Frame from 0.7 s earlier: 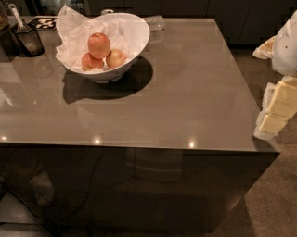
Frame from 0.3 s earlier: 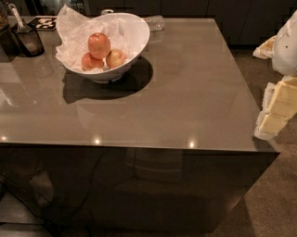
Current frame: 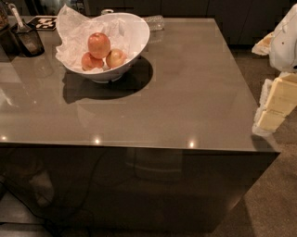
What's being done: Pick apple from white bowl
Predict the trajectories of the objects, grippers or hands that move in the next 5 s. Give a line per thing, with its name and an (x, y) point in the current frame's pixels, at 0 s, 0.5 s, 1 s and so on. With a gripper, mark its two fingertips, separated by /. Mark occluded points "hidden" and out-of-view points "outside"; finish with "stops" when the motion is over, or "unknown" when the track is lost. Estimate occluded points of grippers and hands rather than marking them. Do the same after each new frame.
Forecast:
robot gripper: (260, 133)/(253, 51) (248, 117)/(239, 37) (244, 111)/(234, 31) (230, 93)/(221, 14) (210, 76)/(203, 6) (188, 61)/(181, 3) (166, 45)/(160, 0) (140, 37)/(134, 0) (131, 34)/(124, 0) (125, 36)/(117, 0) (120, 44)/(110, 0)

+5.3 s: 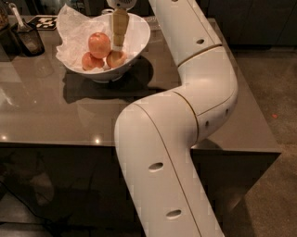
red apple: (99, 45) (99, 45) (99, 45) (99, 45) (99, 45) (99, 45) (99, 45) (99, 46) (99, 47) (98, 41) (92, 23)
robot gripper: (117, 50)/(107, 1) (111, 56)/(102, 8) (108, 61)/(100, 12) (107, 64)/(99, 16) (107, 66)/(99, 18) (106, 69)/(99, 21) (104, 70)/(97, 23) (102, 67)/(97, 27) (100, 62)/(98, 39) (99, 56)/(97, 34) (95, 39)/(92, 16)

